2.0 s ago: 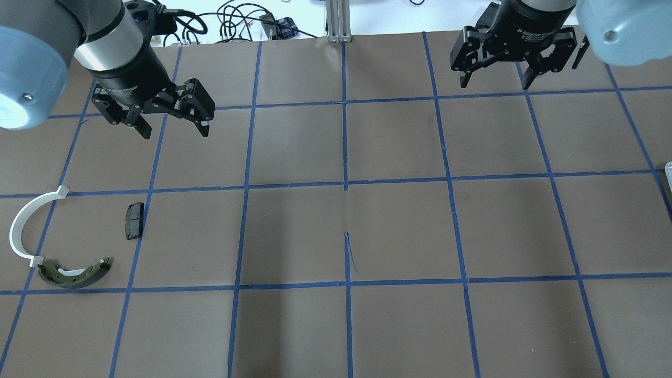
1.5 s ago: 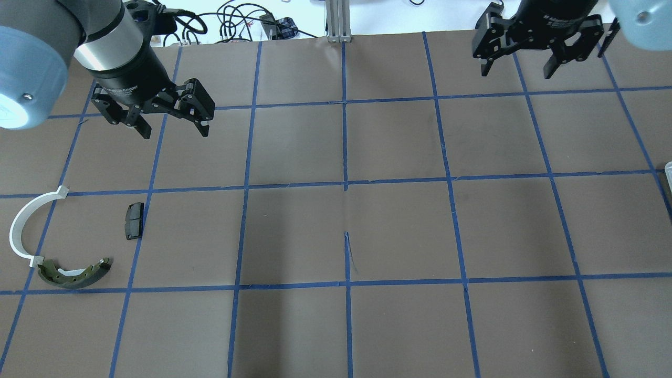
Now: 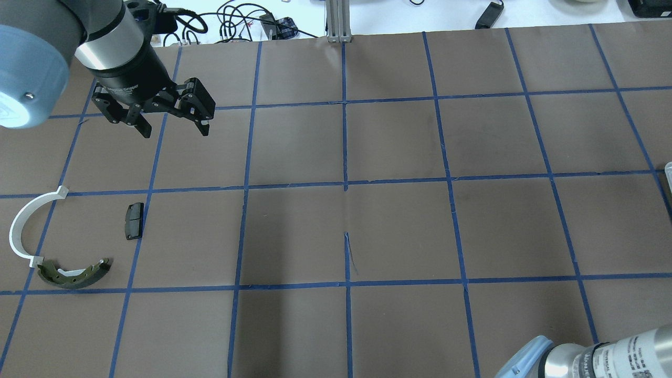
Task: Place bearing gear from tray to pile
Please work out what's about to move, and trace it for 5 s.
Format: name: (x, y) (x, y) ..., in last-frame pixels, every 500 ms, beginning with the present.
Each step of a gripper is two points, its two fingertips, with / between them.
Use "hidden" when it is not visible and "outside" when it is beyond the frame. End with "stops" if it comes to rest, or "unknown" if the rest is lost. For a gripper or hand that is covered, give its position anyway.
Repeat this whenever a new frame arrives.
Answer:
small black bearing gear: hidden hidden hidden hidden hidden hidden hidden hidden (427, 189) (358, 196) (338, 198)
robot's right gripper: outside outside outside outside outside outside outside (524, 179)/(534, 179) (412, 191)/(422, 193) (349, 199)/(358, 201) (336, 198)/(353, 201)

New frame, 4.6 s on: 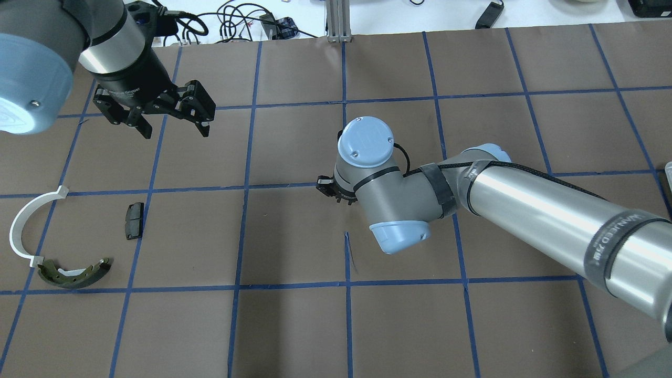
small black bearing gear: (339, 198) (338, 198) (338, 198) (338, 198) (338, 198) (338, 198) (338, 198) (338, 198) (338, 198) (332, 194) (294, 178)
robot's left gripper: (154, 135)/(206, 134) (153, 135)/(206, 134) (154, 136)/(206, 135) (196, 142)/(244, 140) (278, 161)/(321, 161) (311, 186)/(349, 187) (317, 199)/(352, 200) (326, 198)/(347, 199) (327, 198)/(347, 198) (332, 195)/(341, 196) (281, 170)/(290, 170)
robot's right gripper: (342, 199)/(351, 201) (335, 191)/(362, 196) (401, 161)/(443, 163) (541, 156)/(587, 145) (668, 189)/outside outside outside outside outside (671, 207)/outside (545, 207)/(559, 206)

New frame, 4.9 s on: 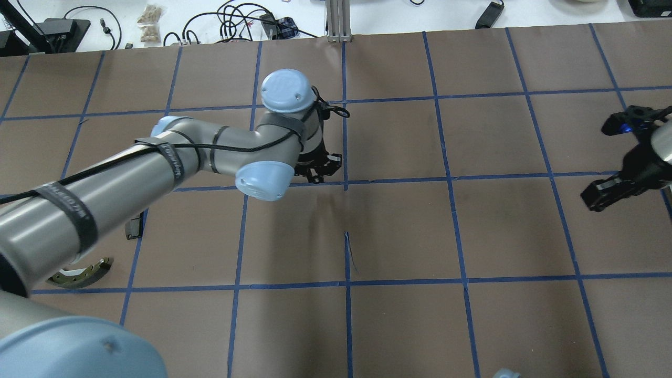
small black bearing gear: (314, 180) (202, 171) (120, 184) (104, 199) (104, 204) (105, 205) (105, 205) hidden hidden hidden hidden
small black bearing gear: (595, 206) (475, 201) (380, 190) (349, 184) (343, 183) (343, 184) (343, 184) (343, 184) (343, 184) (343, 184) (321, 178)
robot's left gripper: (297, 175)/(306, 175) (190, 163)/(199, 164) (116, 181)/(124, 183) (99, 202)/(107, 203) (88, 191)/(111, 196) (139, 167)/(166, 172) (235, 167)/(264, 167) (294, 174)/(326, 169) (317, 182)/(350, 178) (325, 184)/(351, 181) (328, 179)/(337, 178)
robot's right gripper: (567, 207)/(580, 205) (457, 200)/(470, 201) (377, 189)/(389, 191) (340, 180)/(352, 182) (336, 167)/(363, 171) (380, 102)/(425, 107) (445, 107)/(501, 110) (472, 94)/(530, 95) (471, 87)/(529, 87) (471, 81)/(530, 82) (473, 82)/(531, 82)

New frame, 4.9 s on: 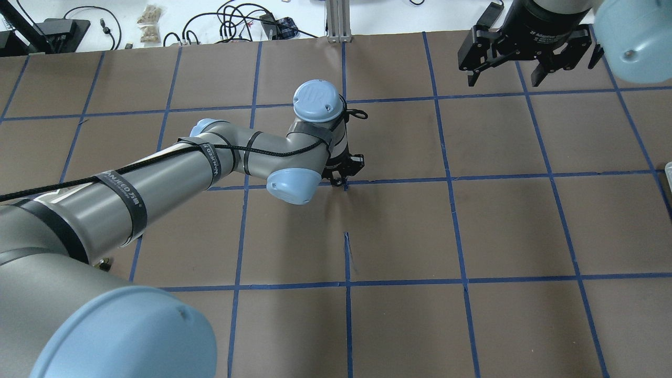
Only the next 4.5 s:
small black bearing gear: (337, 181) (251, 165) (122, 176) (76, 196) (77, 208) (86, 203) (94, 203) stops
robot's left gripper: (331, 181)/(342, 180) (251, 165)/(260, 165) (120, 176)/(129, 178) (63, 200)/(71, 202) (77, 208)/(84, 210) (83, 201)/(90, 202) (81, 193)/(98, 198) (84, 167)/(113, 174) (136, 141)/(173, 147) (171, 136)/(224, 138)

